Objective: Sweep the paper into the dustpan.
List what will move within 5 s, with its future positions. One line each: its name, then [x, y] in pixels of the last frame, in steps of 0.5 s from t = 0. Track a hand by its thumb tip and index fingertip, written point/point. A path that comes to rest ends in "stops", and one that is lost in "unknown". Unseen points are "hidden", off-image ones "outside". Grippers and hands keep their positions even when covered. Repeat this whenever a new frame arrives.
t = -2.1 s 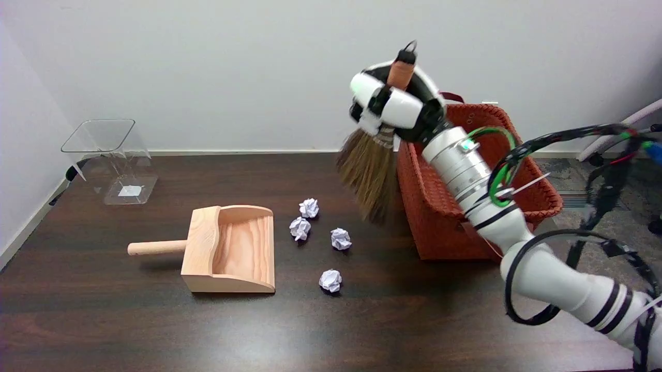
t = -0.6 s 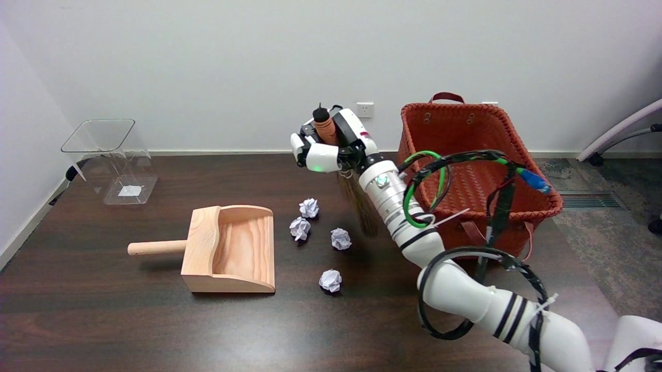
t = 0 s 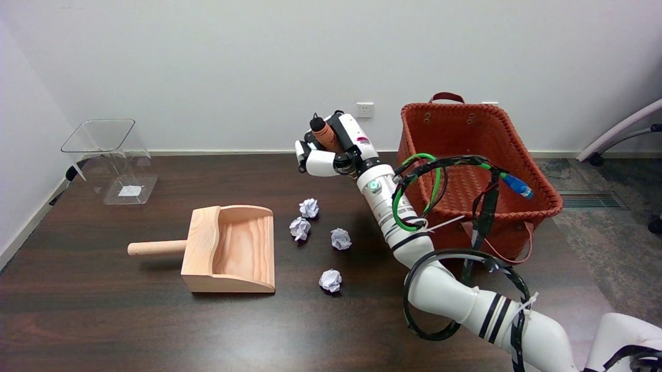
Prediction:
straw hand broom: [355, 182] [344, 194] [317, 210] [292, 218] [271, 222] [253, 226] [239, 221] [241, 214] [270, 182] [306, 164] [326, 161]
crumpled paper ball: [300, 228] [300, 228] [300, 229] [294, 231] [274, 239] hidden [220, 260] stops
crumpled paper ball: [340, 239] [340, 239] hidden hidden hidden hidden [272, 270] [268, 269] [285, 256] stops
white robot hand: [298, 144]/[309, 139] [280, 152]/[291, 149] [250, 168]/[260, 167] [224, 180]/[234, 177] [205, 179]/[217, 176] [193, 173]/[205, 174] [188, 161]/[200, 168] [198, 149]/[207, 163] [238, 115]/[247, 131] [279, 98]/[288, 114] [294, 103]/[303, 116]

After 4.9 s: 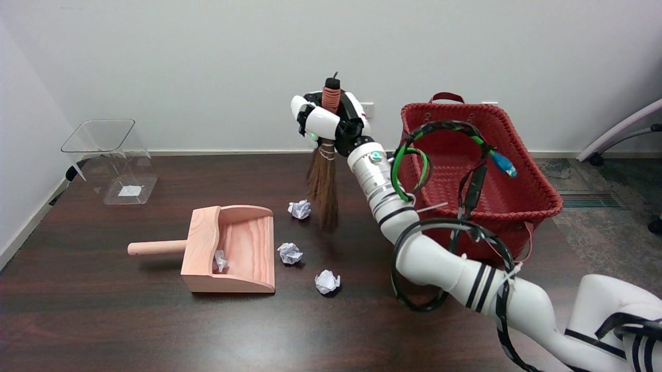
straw hand broom: [326, 159] [326, 167] [311, 187] [295, 205] [269, 211] [253, 196] [266, 176] [319, 163] [340, 184] [351, 212] [343, 234]
crumpled paper ball: [299, 209] [299, 209] [291, 215] [279, 224] [251, 242] [228, 248] stops
crumpled paper ball: [290, 253] [290, 253] [290, 253] [286, 254] [268, 258] [234, 268] stops
white robot hand: [296, 99]/[305, 114] [284, 116]/[295, 126] [267, 135]/[278, 147] [247, 151]/[260, 164] [221, 153]/[236, 169] [209, 135]/[225, 153] [224, 113]/[238, 131] [279, 105]/[292, 119] [291, 132]/[305, 135] [290, 168]/[303, 167] [278, 199]/[290, 196]

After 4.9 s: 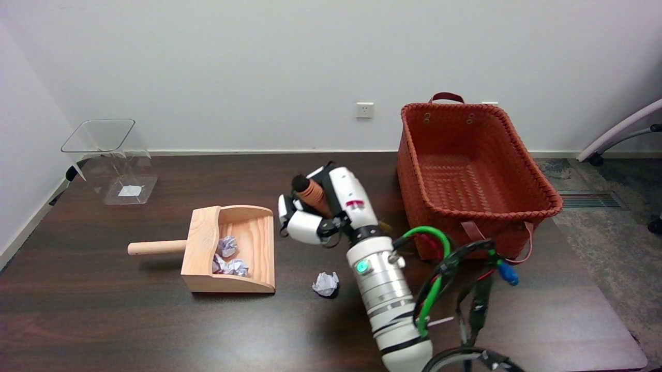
straw hand broom: [345, 234] [332, 238] [314, 227] [311, 228] [321, 242] [323, 250] [313, 249] [301, 246] [276, 217] [249, 196] [235, 174]
crumpled paper ball: [326, 284] [326, 284] hidden hidden hidden hidden hidden hidden hidden [244, 262] [262, 255]
white robot hand: [281, 197]/[294, 193] [263, 208]/[276, 206] [242, 194]/[255, 190] [243, 195]/[255, 191] [250, 217]/[265, 213] [252, 223]/[268, 220] [246, 208]/[261, 207] [239, 192]/[253, 192] [228, 164]/[241, 167] [203, 130]/[217, 135] [192, 100]/[206, 109]

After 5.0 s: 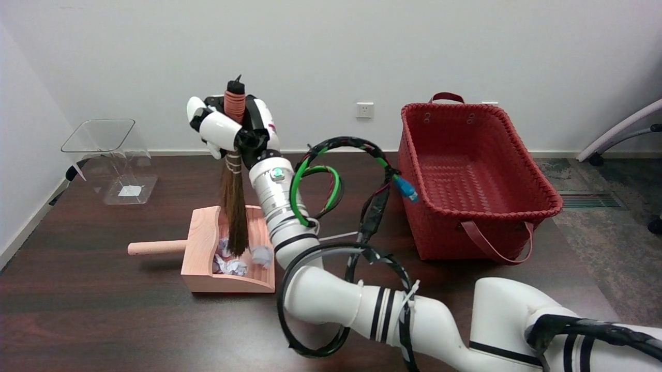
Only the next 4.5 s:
straw hand broom: [235, 174] [267, 170] [290, 188] [297, 222] [276, 239] [246, 236] [240, 221] [272, 190] [325, 169] [345, 165]
crumpled paper ball: [262, 255] [273, 254] [277, 254] [277, 254] [276, 252] [239, 258] hidden [235, 257] stops
red woven basket: [476, 181] [476, 181] [476, 181] [476, 181] [518, 182] stops
white robot hand: [192, 100]/[206, 109] [224, 105]/[238, 111] [238, 138]/[251, 139] [233, 187]/[245, 184] [212, 200]/[225, 197] [188, 180]/[202, 181] [196, 151]/[207, 161] [249, 120]/[256, 137] [313, 100]/[317, 119] [334, 98]/[335, 120]
human hand: outside outside outside [562, 176]/[511, 185] [586, 165]/[564, 181] [487, 145]/[452, 151] [483, 148]/[445, 148] outside outside outside

